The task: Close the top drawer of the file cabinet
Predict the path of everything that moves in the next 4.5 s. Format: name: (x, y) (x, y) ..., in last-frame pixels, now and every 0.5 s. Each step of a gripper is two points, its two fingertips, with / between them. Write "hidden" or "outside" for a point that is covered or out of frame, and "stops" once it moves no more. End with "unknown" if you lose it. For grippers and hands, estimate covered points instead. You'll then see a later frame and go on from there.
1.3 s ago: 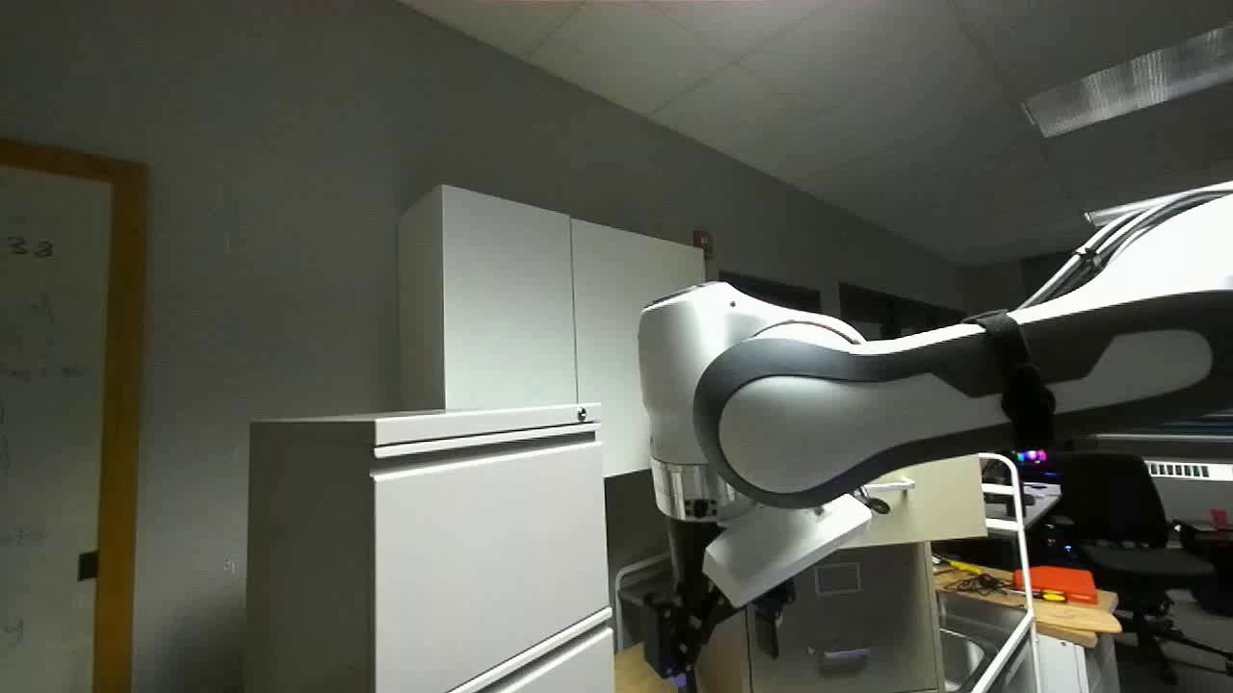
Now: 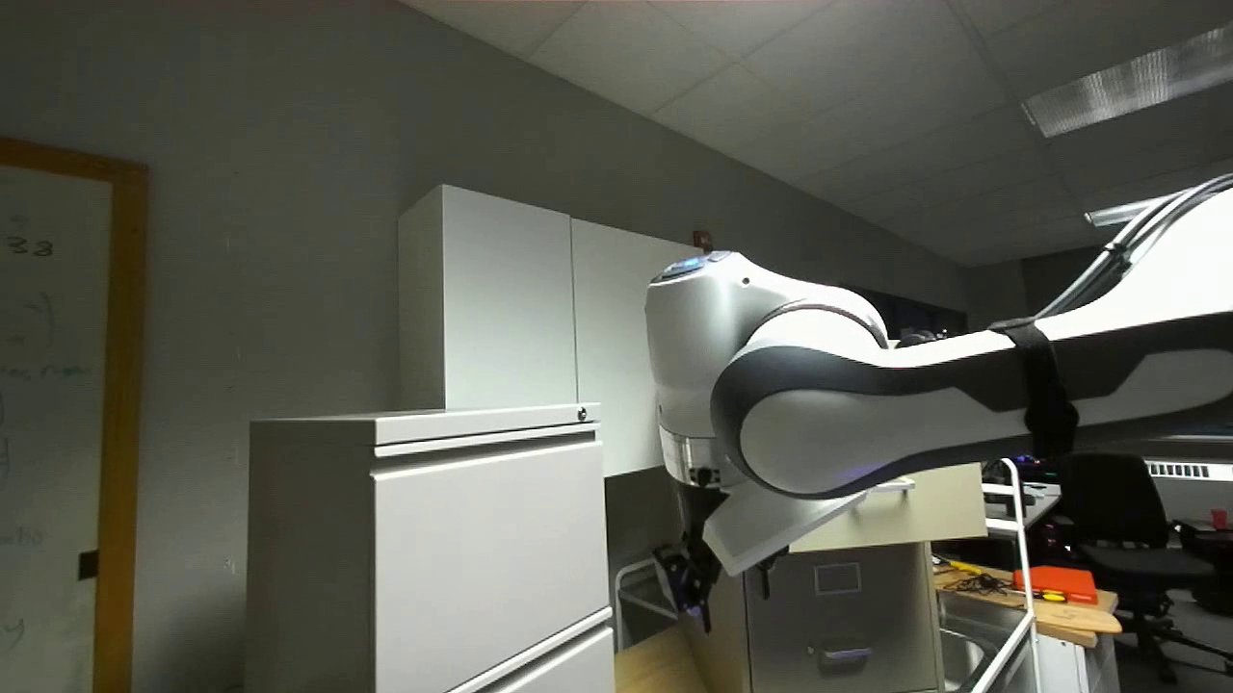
beige file cabinet drawer: (861, 449) (861, 449) (861, 449) (861, 449) (861, 449) (861, 449) (855, 447) (845, 441) (835, 438) (828, 435)
gripper: (759, 588)/(705, 618) (767, 536)/(752, 541) (798, 524)/(797, 524) (830, 491)/(829, 491) (817, 466)/(816, 466) (809, 462)/(809, 462) (803, 460)/(803, 460) (789, 460)/(788, 460) (781, 457)/(780, 457) (775, 456)/(775, 456)

